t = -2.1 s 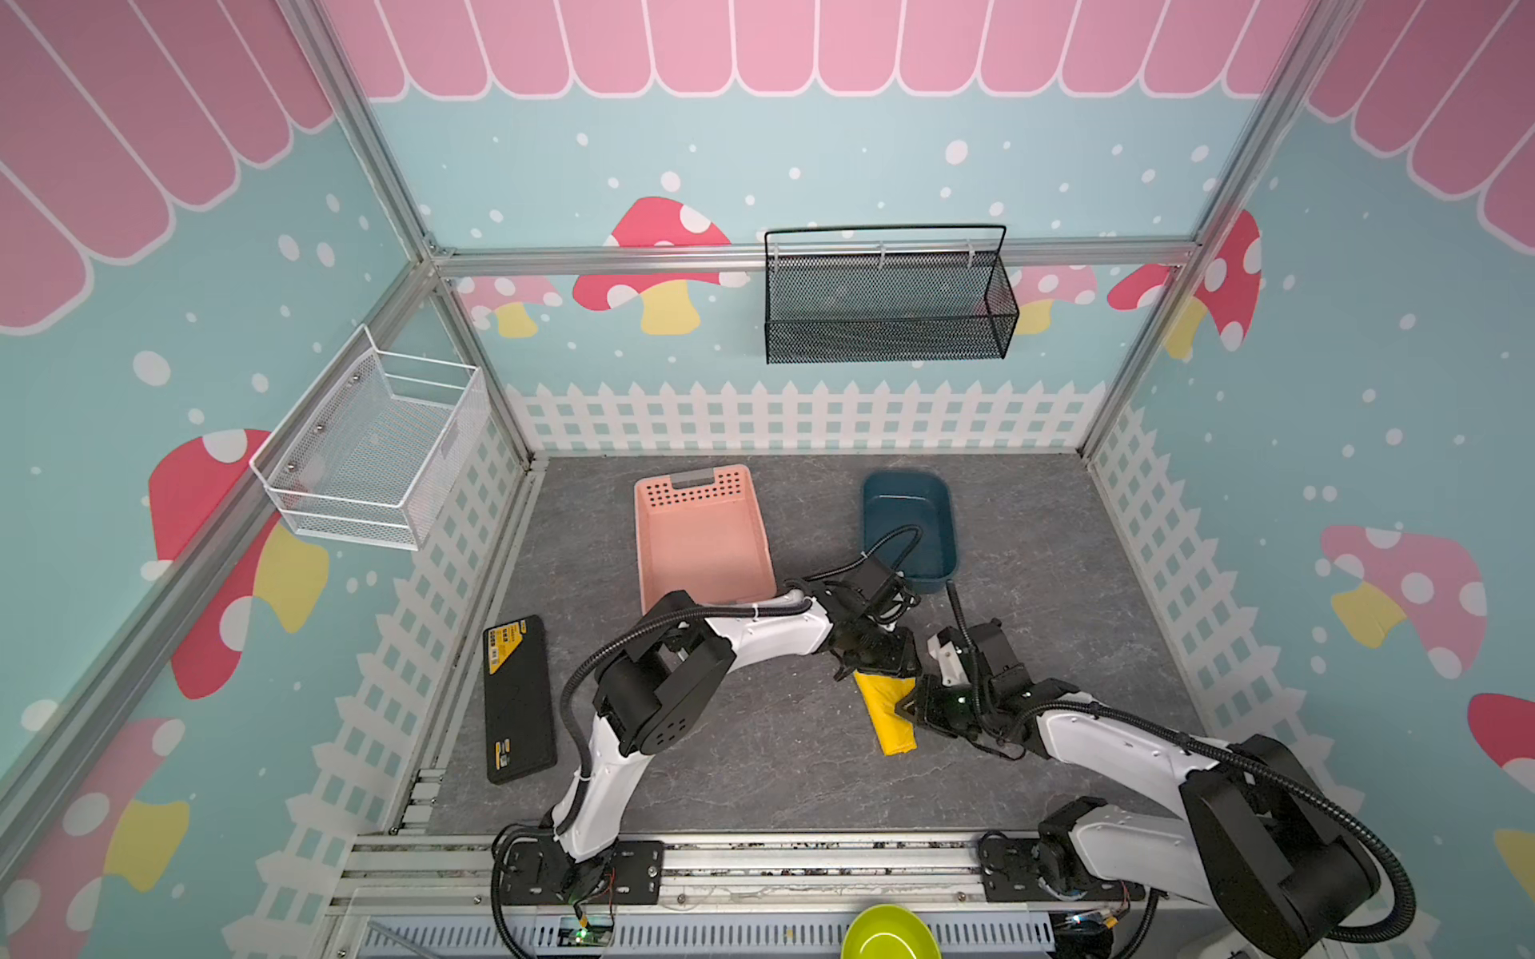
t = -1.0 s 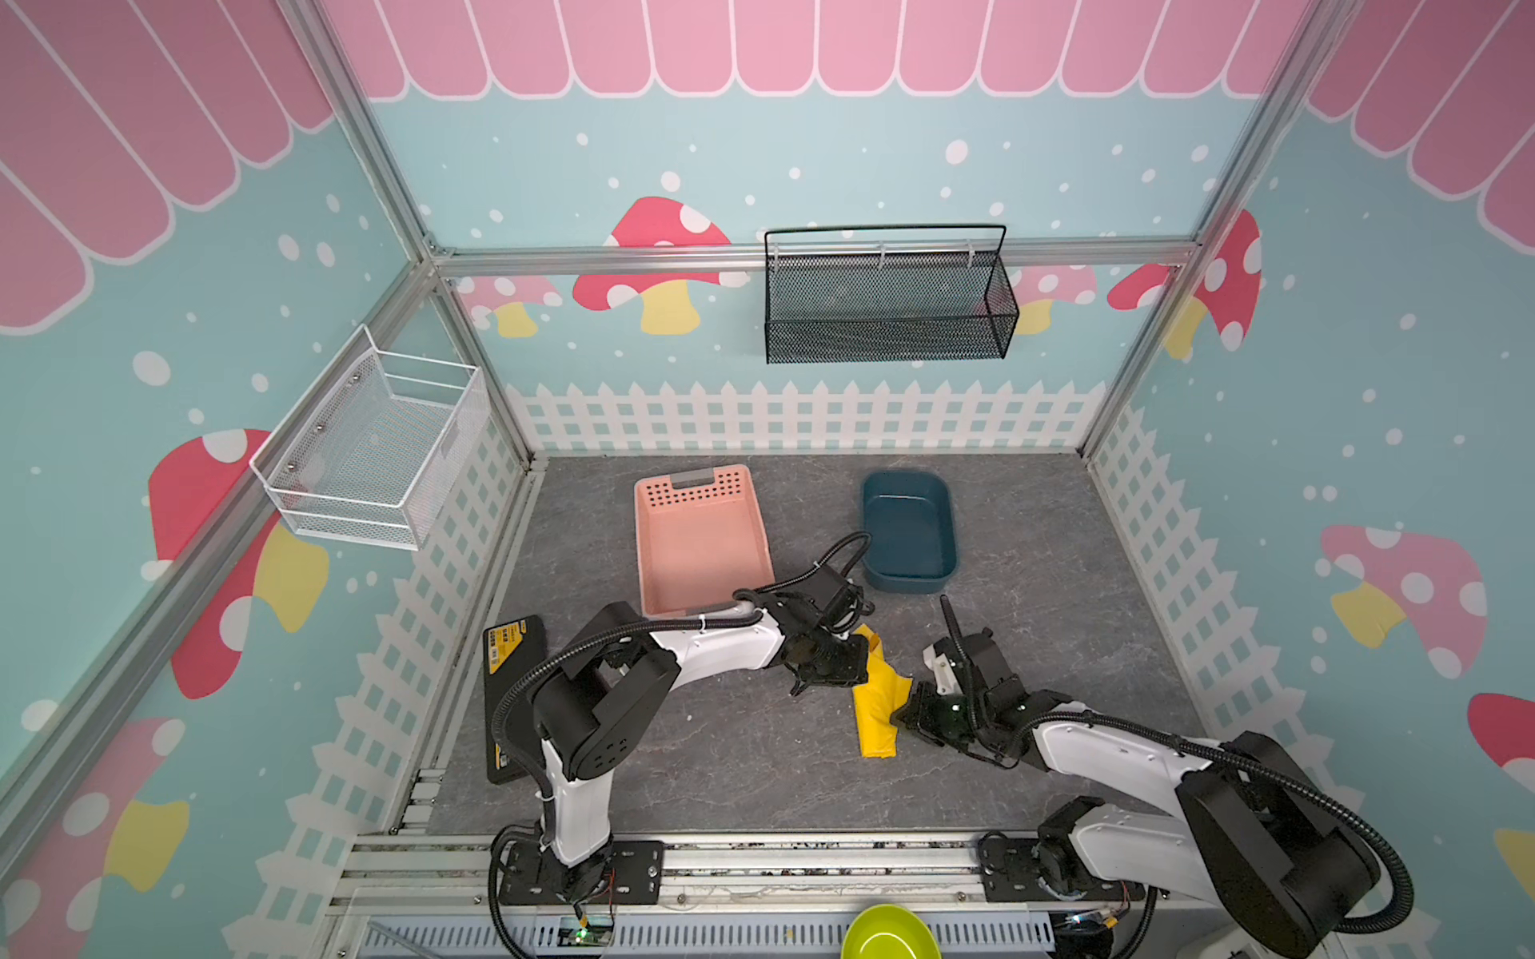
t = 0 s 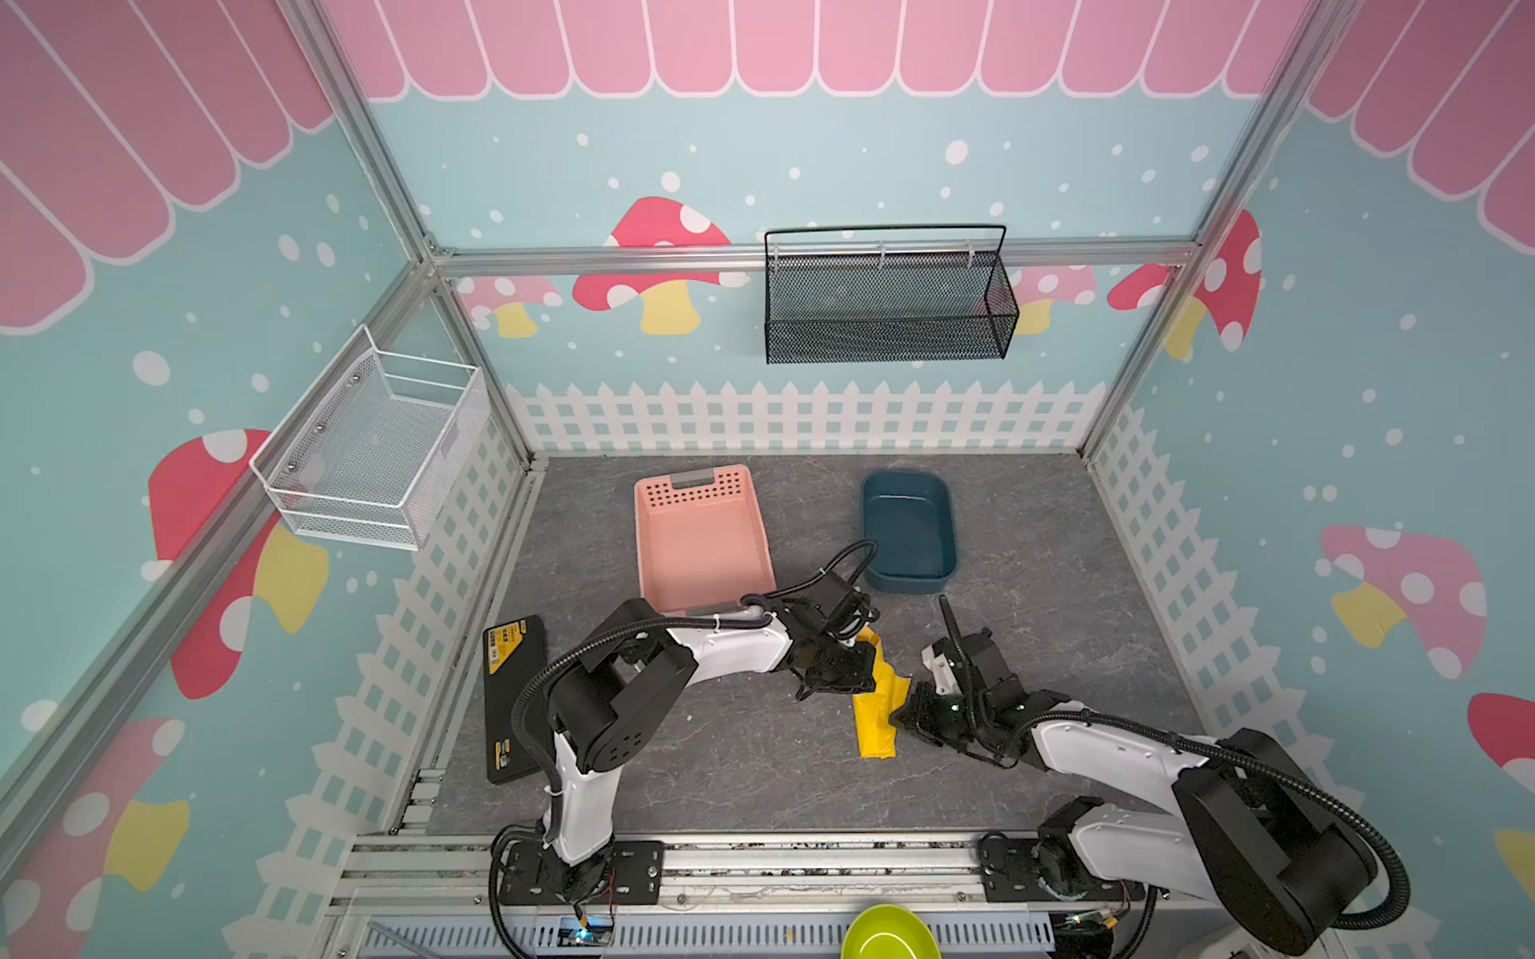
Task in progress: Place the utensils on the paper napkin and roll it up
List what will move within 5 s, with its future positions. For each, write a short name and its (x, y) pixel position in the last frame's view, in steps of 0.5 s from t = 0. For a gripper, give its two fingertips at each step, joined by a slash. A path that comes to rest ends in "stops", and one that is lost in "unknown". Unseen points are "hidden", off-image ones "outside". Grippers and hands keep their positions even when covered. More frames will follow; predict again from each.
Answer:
robot's left gripper: (872, 688)/(874, 689) (873, 689)/(875, 689) (871, 690)/(873, 690) (871, 690)/(873, 690) (869, 685)/(875, 685) (841, 667)/(854, 666) (830, 682)/(851, 680) (842, 673)/(863, 668) (844, 687)/(863, 680) (849, 697)/(869, 689) (854, 696)/(871, 690)
robot's right gripper: (890, 720)/(893, 721) (901, 718)/(909, 722) (879, 690)/(884, 692) (876, 697)/(882, 699) stops

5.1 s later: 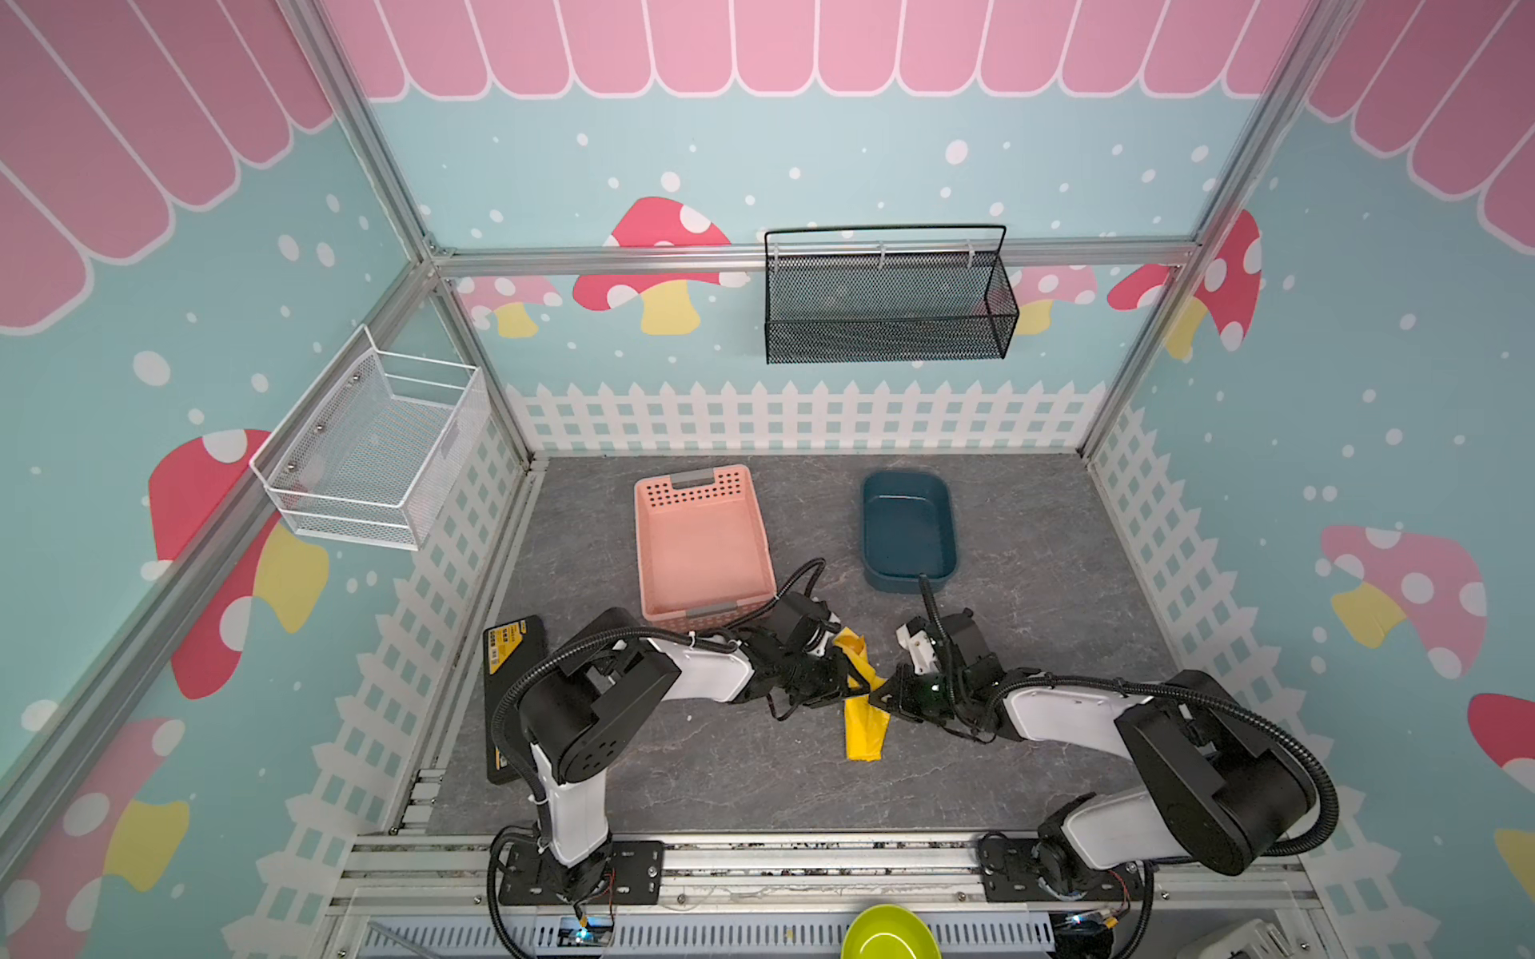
yellow paper napkin roll with utensils: (861, 695) (862, 694) (861, 690) (859, 686) (859, 683) (859, 682) (862, 675) (873, 600) (894, 523) (910, 505) (912, 516)
robot's left gripper: (854, 696)/(868, 691) (855, 694)/(859, 693) (851, 688)/(854, 687) (849, 687)/(852, 686) (851, 684)/(853, 682) (851, 683)/(853, 681) (845, 684)/(853, 676) (838, 616)/(854, 608) (816, 551)/(837, 559) (837, 528)/(854, 561) (876, 535)/(888, 576)
robot's right gripper: (871, 702)/(872, 702) (878, 708)/(878, 709) (879, 721)/(897, 732) (862, 725)/(879, 742) (860, 728)/(872, 744) (860, 728)/(866, 737) (863, 725)/(865, 727) (869, 665)/(870, 666) (884, 588)/(885, 587) (895, 586)/(895, 582) (896, 598)/(896, 594)

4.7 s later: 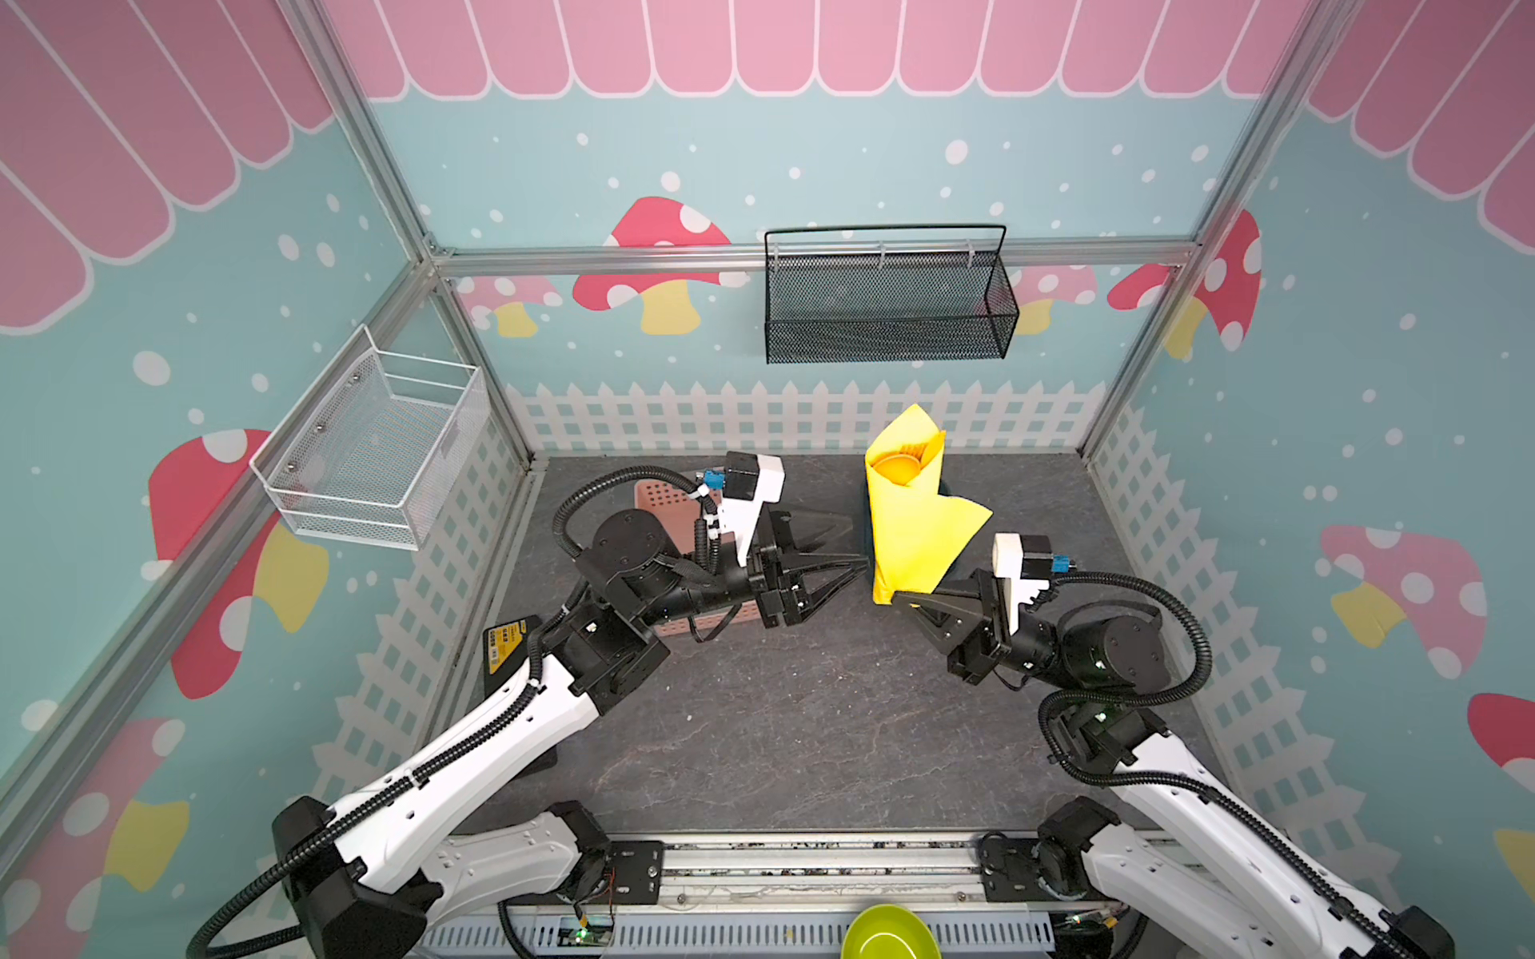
yellow paper napkin roll with utensils: (914, 511) (911, 520) (904, 530) (897, 527) (895, 525) (896, 526) (891, 532) (886, 532) (879, 530) (871, 525) (860, 516)
robot's left gripper: (853, 525)/(868, 564) (885, 532)/(897, 574) (892, 527)/(903, 568) (896, 536)/(904, 564) (899, 548)/(902, 557) (900, 549)/(902, 555) (894, 555)/(896, 560) (890, 558)/(891, 564) (888, 561)/(889, 567) (871, 542)/(873, 546) (867, 539)/(869, 543)
robot's right gripper: (895, 593)/(896, 588) (894, 603)/(893, 598) (887, 617)/(886, 612) (880, 618)/(879, 613) (878, 612)/(878, 608) (887, 621)/(886, 598) (920, 579)/(925, 550) (933, 544)/(934, 543) (921, 536)/(921, 535) (928, 539)/(935, 525) (892, 557)/(899, 537)

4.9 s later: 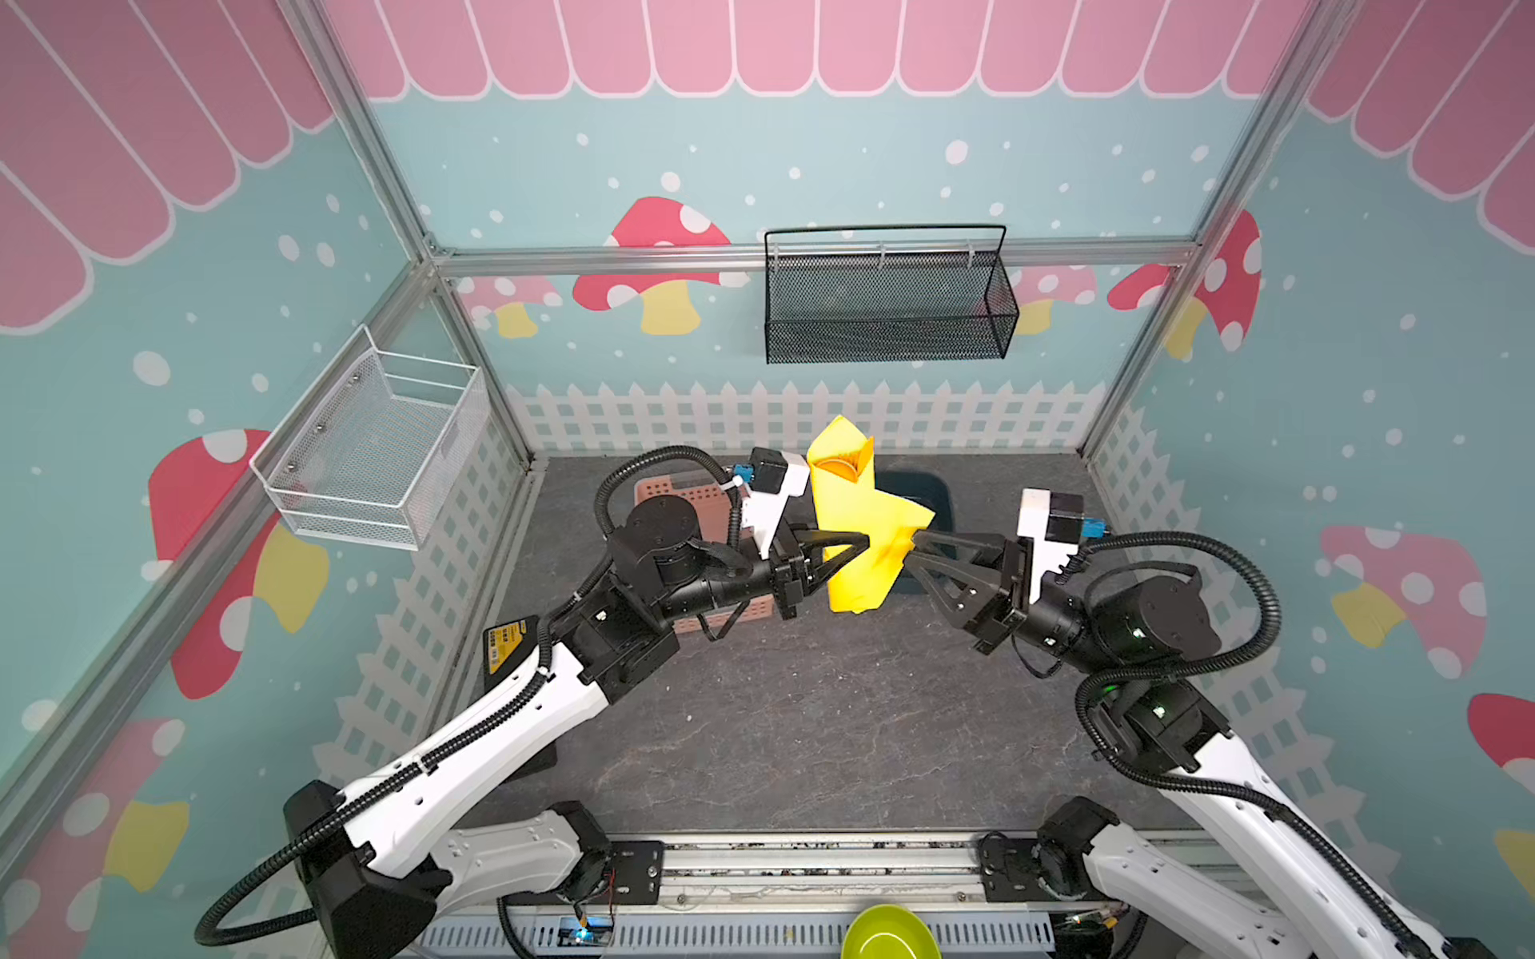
yellow paper napkin roll with utensils: (861, 515) (856, 518) (851, 518) (856, 518) (862, 518) (865, 520) (866, 520) (882, 520) (892, 525) (883, 537) (883, 537)
robot's left gripper: (864, 536)/(867, 541) (871, 543)/(873, 548) (873, 543)/(875, 548) (875, 543)/(878, 547) (882, 545)/(884, 550) (886, 547)/(888, 552) (886, 547)/(888, 551) (853, 525)/(863, 552) (865, 533)/(877, 590) (912, 532)/(913, 590) (920, 546)/(922, 597)
robot's right gripper: (906, 553)/(912, 534) (883, 563)/(889, 542) (874, 574)/(879, 551) (870, 578)/(874, 556) (867, 579)/(869, 561) (865, 575)/(866, 564) (865, 572)/(865, 566) (879, 572)/(879, 565) (890, 582)/(889, 574) (879, 592)/(878, 585) (879, 592)/(877, 585)

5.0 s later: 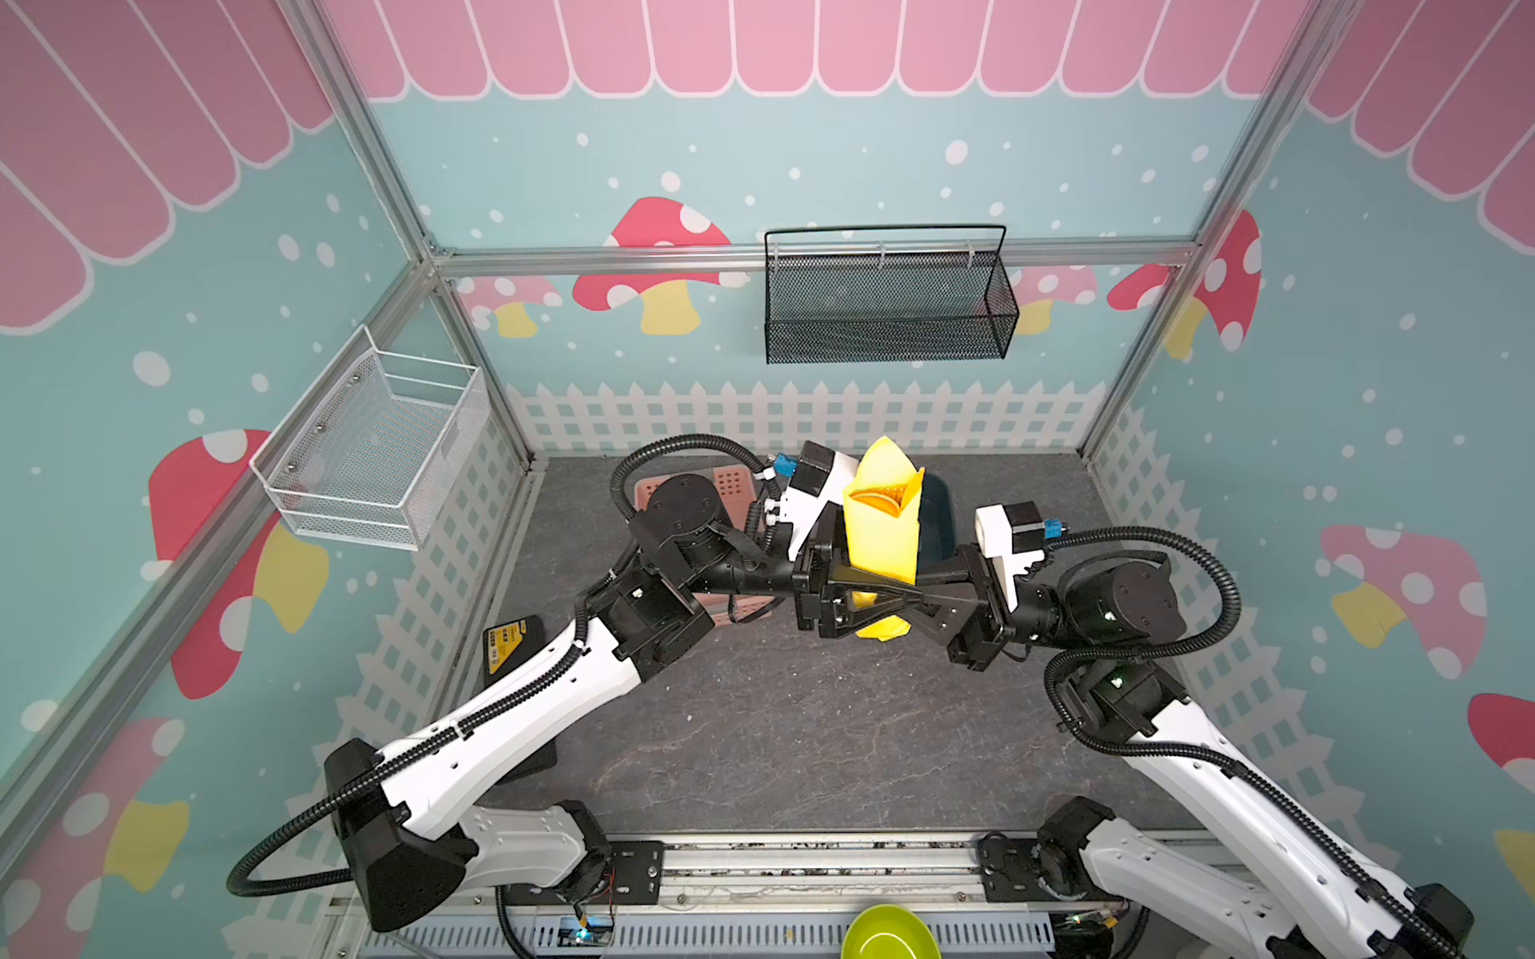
yellow paper napkin roll with utensils: (883, 537) (884, 539) (885, 541) (887, 542) (889, 540) (885, 535) (873, 527) (851, 513) (765, 485) (717, 505) (723, 526)
robot's left gripper: (920, 546)/(921, 597) (915, 565)/(914, 598) (908, 572)/(908, 596) (893, 572)/(893, 591) (886, 570)/(886, 586) (884, 570)/(885, 576) (872, 560)/(872, 564) (849, 542)/(850, 545) (756, 497)/(758, 497) (716, 518)/(717, 517) (723, 526)/(724, 525)

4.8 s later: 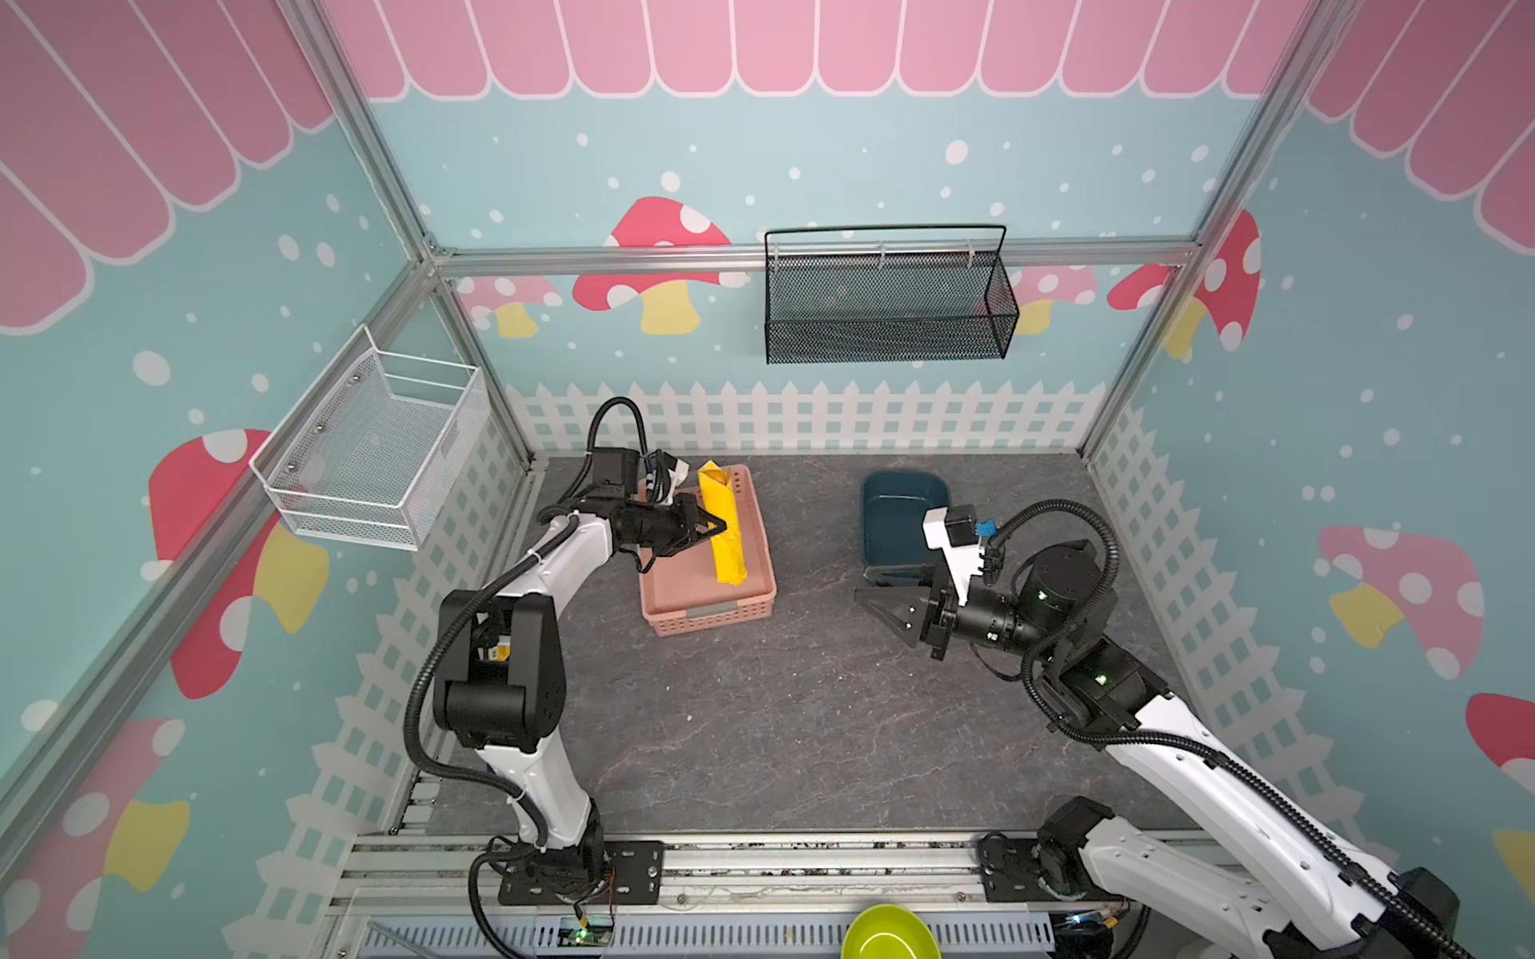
robot's left gripper: (721, 528)/(723, 527) (722, 530)/(724, 528) (725, 539)/(726, 538) (727, 551)/(729, 549) (722, 553)/(727, 549) (714, 554)/(728, 544) (702, 552)/(723, 539) (690, 530)/(725, 510) (658, 527)/(707, 507) (583, 562)/(639, 540) (534, 606)/(588, 578)
robot's right gripper: (856, 591)/(865, 572) (854, 592)/(863, 572) (850, 592)/(859, 573) (850, 592)/(859, 572) (850, 592)/(859, 573) (852, 592)/(860, 572) (852, 591)/(861, 572) (859, 573)/(883, 544) (886, 548)/(936, 526) (940, 557)/(1001, 555) (987, 596)/(1051, 600)

